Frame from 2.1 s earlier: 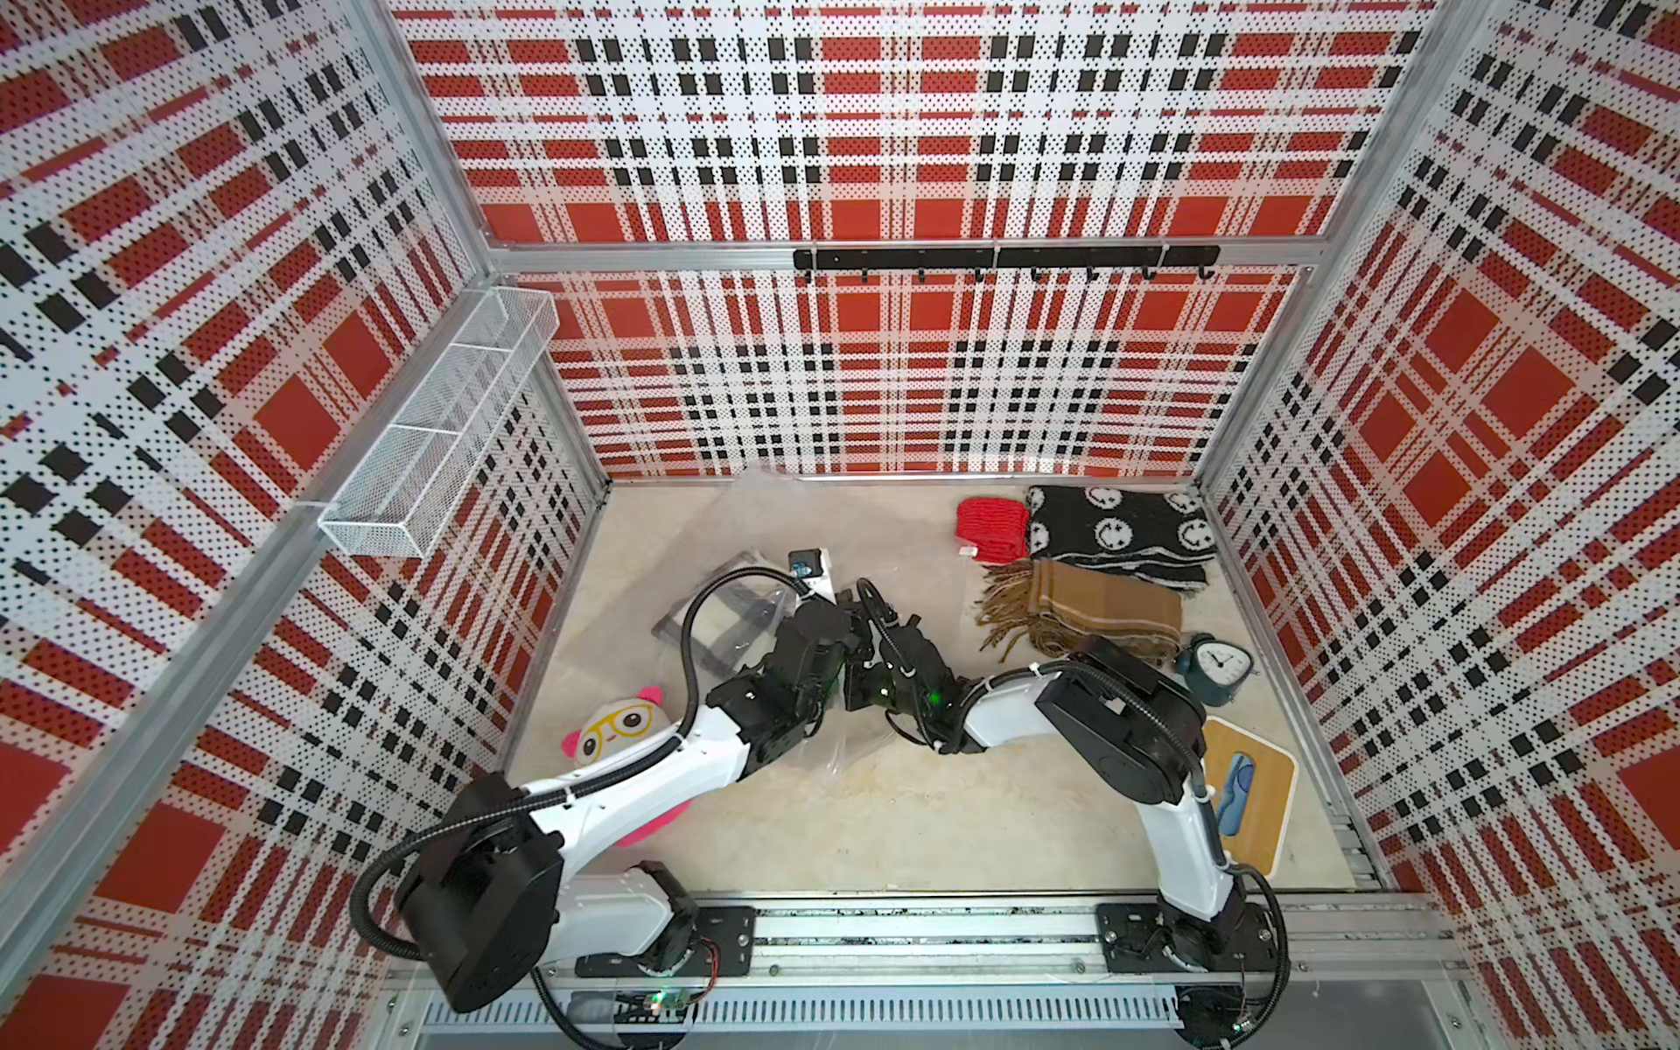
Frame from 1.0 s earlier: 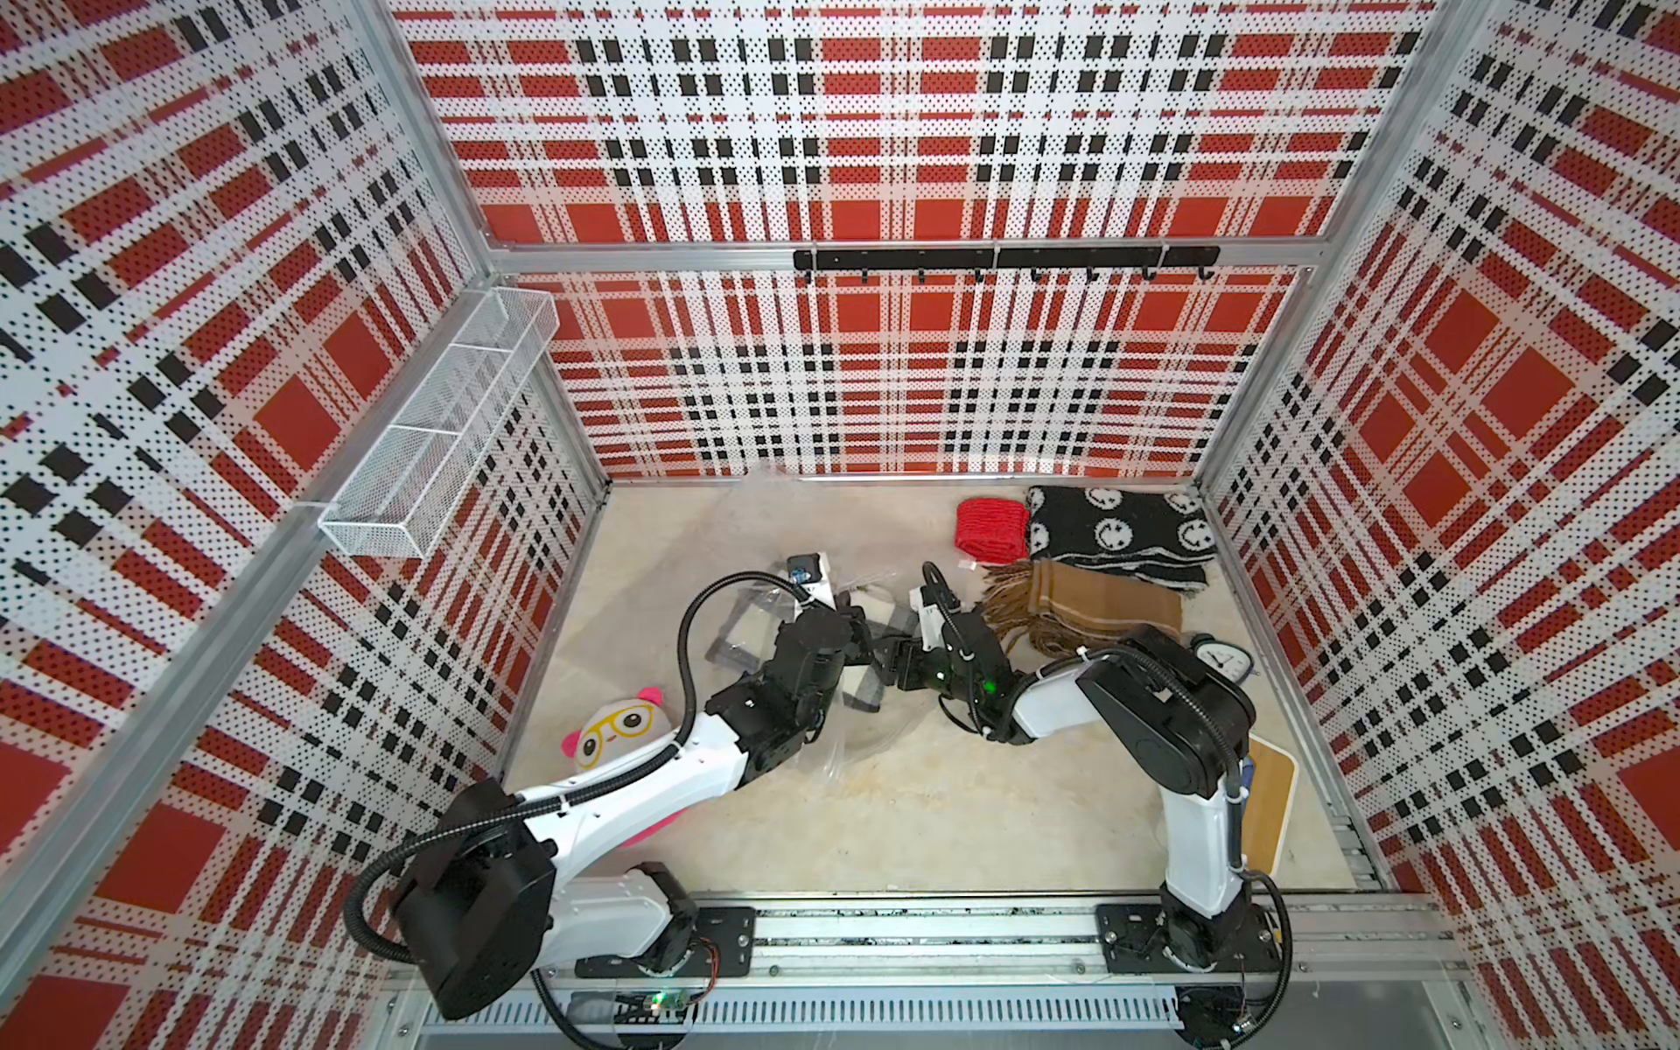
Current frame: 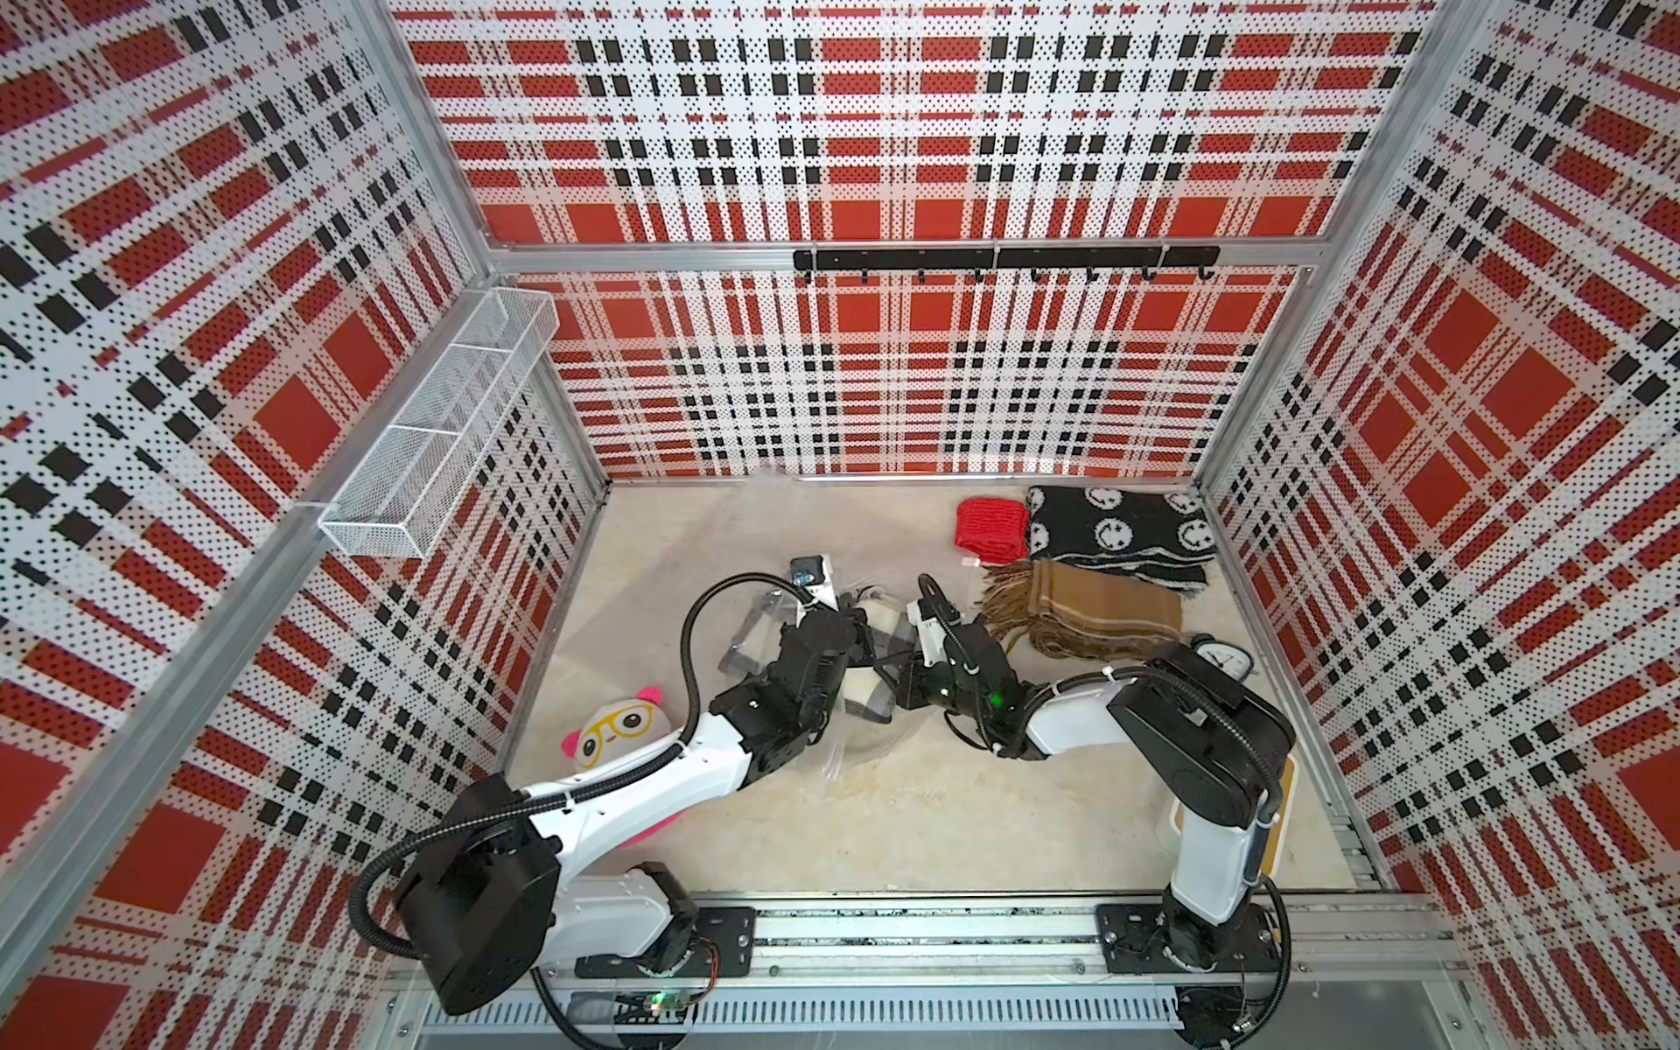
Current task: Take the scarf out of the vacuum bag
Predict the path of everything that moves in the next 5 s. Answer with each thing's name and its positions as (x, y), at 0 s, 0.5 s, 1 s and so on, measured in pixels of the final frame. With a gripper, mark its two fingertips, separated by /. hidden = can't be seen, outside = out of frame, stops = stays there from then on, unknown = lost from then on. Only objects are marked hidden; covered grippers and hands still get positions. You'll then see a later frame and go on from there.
grey and cream plaid scarf: (816, 648) (840, 656) (864, 663) (887, 675) (925, 686) (958, 697) (974, 703) (975, 705) (977, 708) (979, 711) (1008, 724)
robot's right gripper: (875, 666)/(881, 665) (896, 670)/(902, 669) (913, 677)/(919, 677) (936, 686)/(942, 686) (984, 696)/(991, 697) (1035, 717)/(1044, 719) (1037, 680)/(1093, 690) (910, 666)/(971, 660) (884, 655)/(942, 652) (897, 675)/(949, 671) (927, 687)/(978, 682)

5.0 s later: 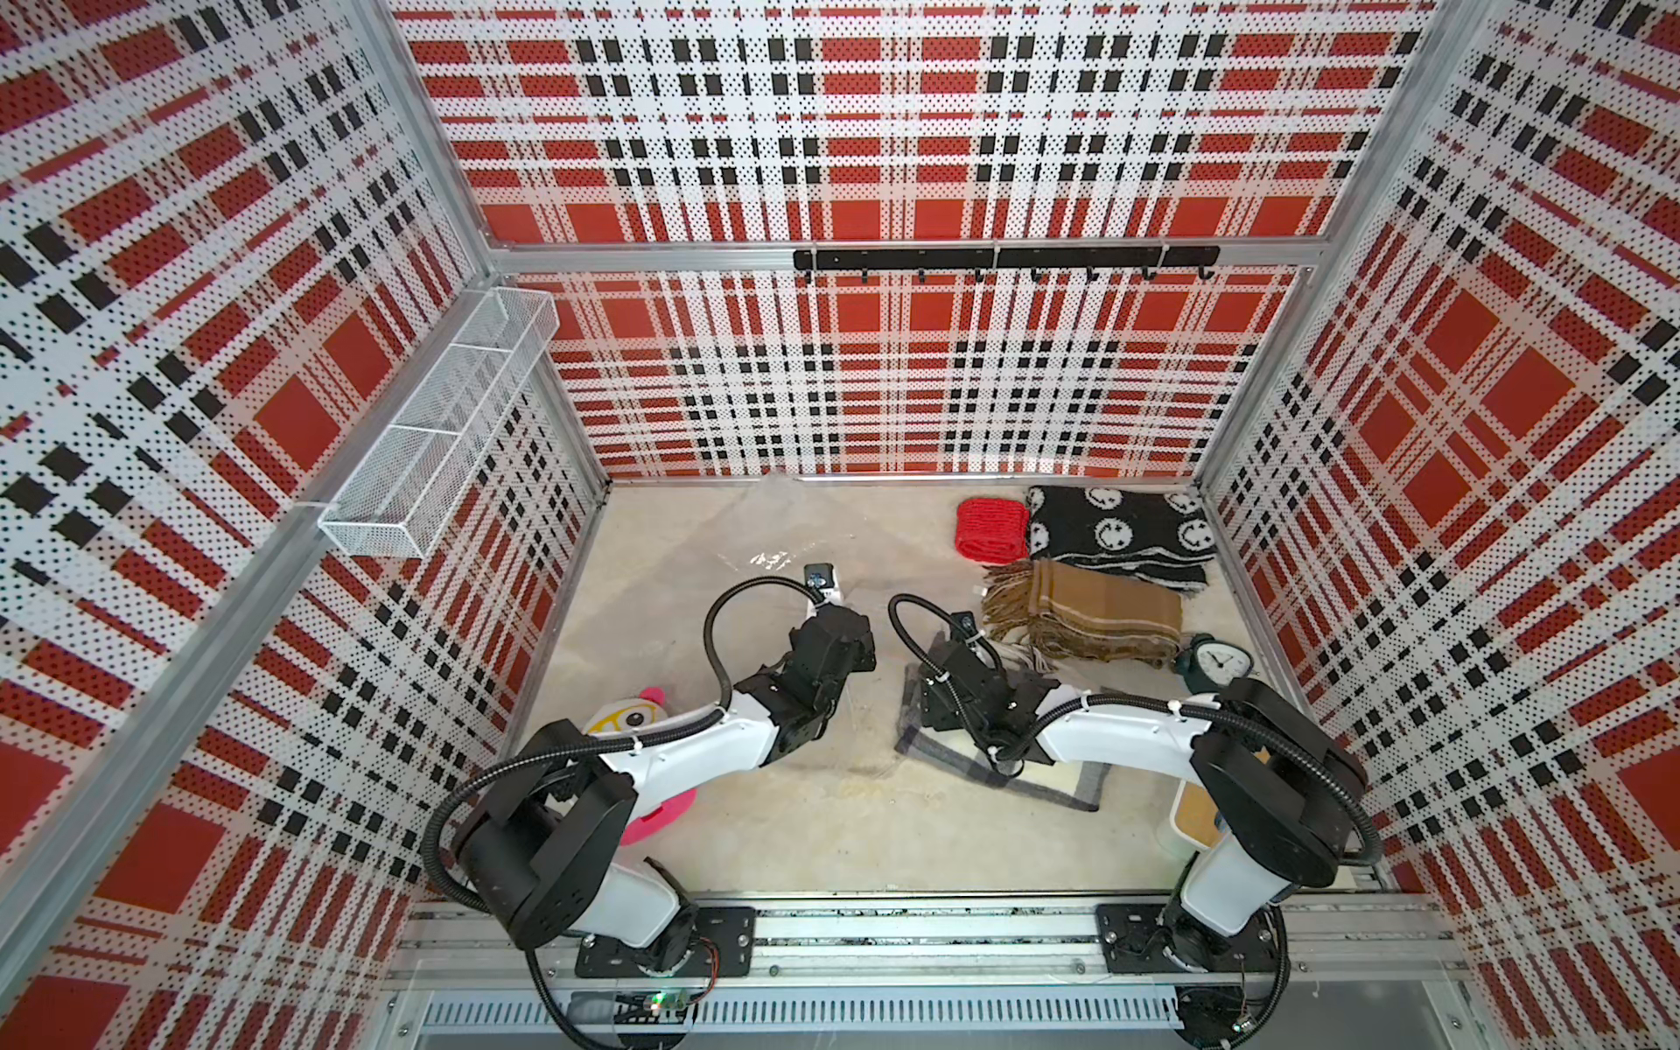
grey and cream plaid scarf: (1008, 724) (1013, 724) (1032, 727) (1050, 730) (1068, 732) stops
robot's left gripper: (846, 614)/(848, 613) (846, 613)/(848, 613) (846, 612)/(848, 612) (846, 610)/(848, 610) (846, 608)/(848, 608) (838, 599)/(840, 599) (827, 598)/(830, 598) (855, 615)/(861, 615) (839, 590)/(883, 587) (856, 674)/(884, 673) (857, 726)/(879, 726)
robot's right gripper: (927, 687)/(978, 682) (911, 682)/(963, 676) (953, 702)/(992, 697) (971, 702)/(1010, 699) (987, 703)/(1028, 701) (946, 664)/(1000, 659) (953, 628)/(979, 626) (949, 615)/(981, 614) (902, 553)/(933, 551) (856, 632)/(884, 623) (891, 668)/(917, 661)

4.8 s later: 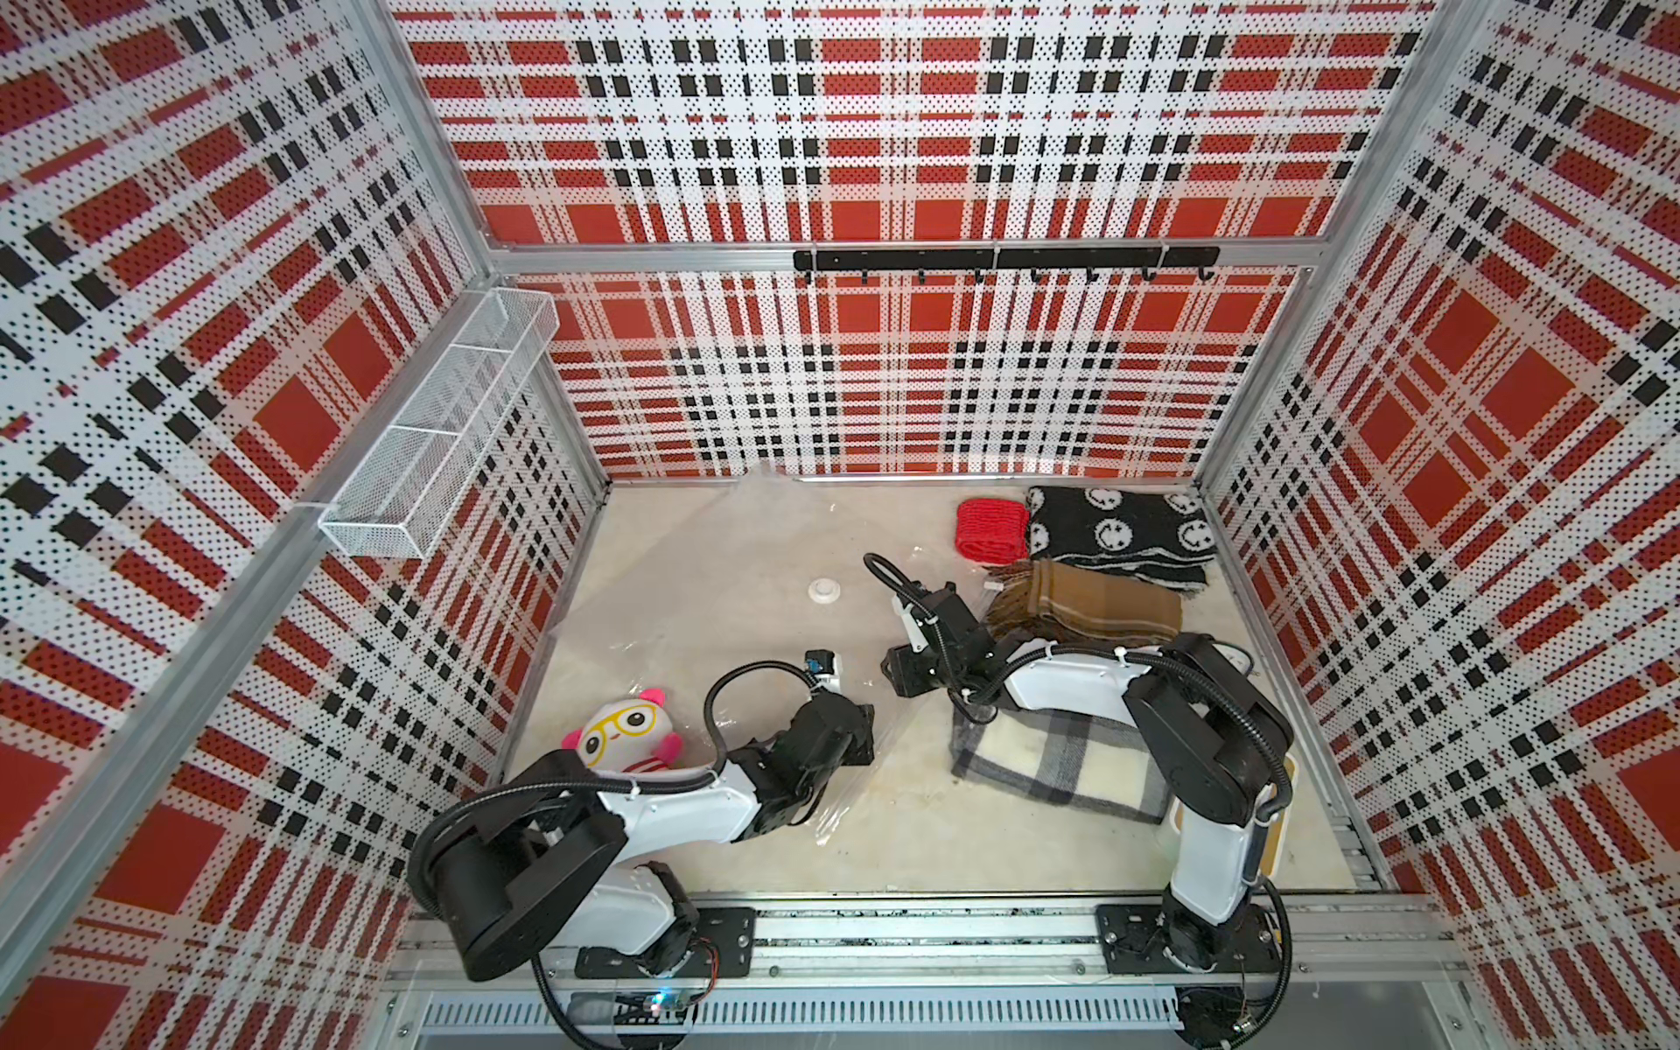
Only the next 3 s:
robot's left gripper: (849, 711)/(873, 711) (850, 728)/(870, 728) (817, 665)/(858, 658) (615, 622)/(677, 586) (606, 662)/(671, 632) (631, 616)/(697, 597) unknown
robot's right gripper: (883, 666)/(910, 658) (919, 642)/(945, 639) (930, 590)/(979, 588) (1069, 522)/(1133, 532) (1096, 599)/(1164, 604) (1115, 610)/(1184, 622) unknown

